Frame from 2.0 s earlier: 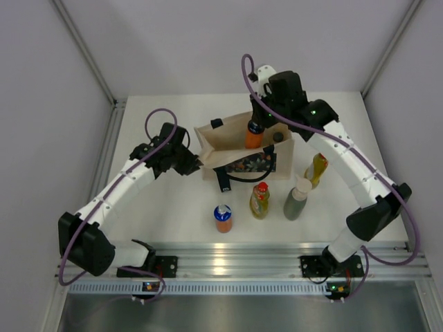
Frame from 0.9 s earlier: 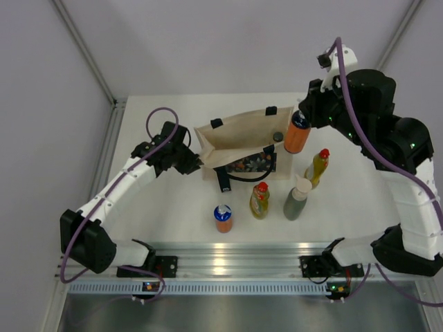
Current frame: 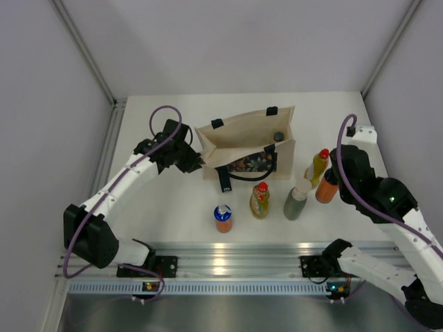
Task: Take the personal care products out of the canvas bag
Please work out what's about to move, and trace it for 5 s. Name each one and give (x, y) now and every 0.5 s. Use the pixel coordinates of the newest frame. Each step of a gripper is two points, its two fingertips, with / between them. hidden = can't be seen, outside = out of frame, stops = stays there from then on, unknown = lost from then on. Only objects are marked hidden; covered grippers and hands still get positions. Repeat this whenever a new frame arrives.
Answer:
orange pump bottle with dark blue top: (329, 185) (324, 195) (320, 203) stops
clear bottle with dark cap: (275, 149) (276, 148) (276, 148) (277, 147) hidden hidden hidden hidden hidden (269, 139) (266, 135)
robot's right gripper: (338, 163)/(343, 164) (331, 187)/(336, 189) (319, 180)/(337, 186) (283, 123)/(300, 123) (265, 133)/(280, 131) (269, 137)/(287, 133) (269, 142)/(282, 140) (267, 142)/(277, 140) (262, 137)/(273, 136) (260, 138)/(271, 136) (257, 126)/(268, 124)

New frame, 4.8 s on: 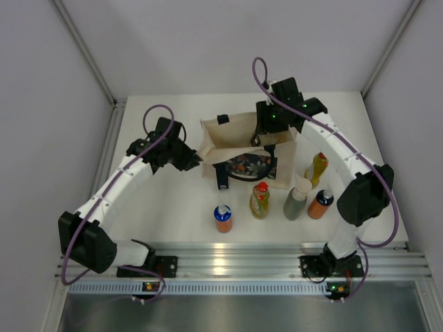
clear bottle with dark cap: (267, 137) (265, 134) (267, 125) (270, 117) (291, 105) (324, 95) (350, 99) (353, 149) (346, 172) (344, 175) (344, 175)
robot's left gripper: (198, 163)/(201, 160) (198, 162)/(200, 159) (198, 162)/(200, 159) (196, 158)/(198, 155) (191, 159)/(204, 142) (179, 144)/(196, 124) (165, 136)/(185, 118) (146, 132)/(172, 120) (139, 136)/(167, 126) (136, 138)/(163, 127) (117, 162)/(145, 150)
robot's right gripper: (258, 131)/(269, 130) (257, 124)/(268, 122) (259, 113)/(270, 112) (268, 103)/(279, 102) (290, 92)/(302, 93) (327, 80)/(339, 84) (357, 84)/(369, 90) (352, 137)/(365, 142) (344, 168)/(355, 173) (340, 154)/(366, 164) (339, 148)/(373, 151)

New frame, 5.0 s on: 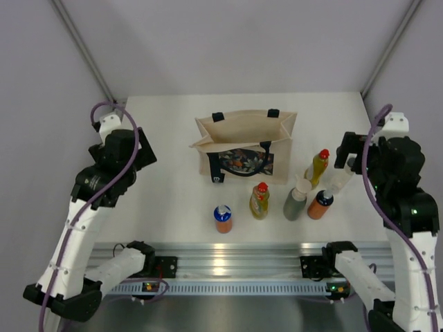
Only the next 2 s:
robot's left gripper: (117, 162)/(145, 150) (83, 176)/(116, 167) (74, 189)/(109, 180) (87, 190)/(120, 182) (94, 184)/(126, 176)
robot's right gripper: (339, 148)/(373, 151) (345, 183)/(380, 183) (349, 194)/(384, 197) (347, 200)/(380, 205) (344, 199)/(377, 204)

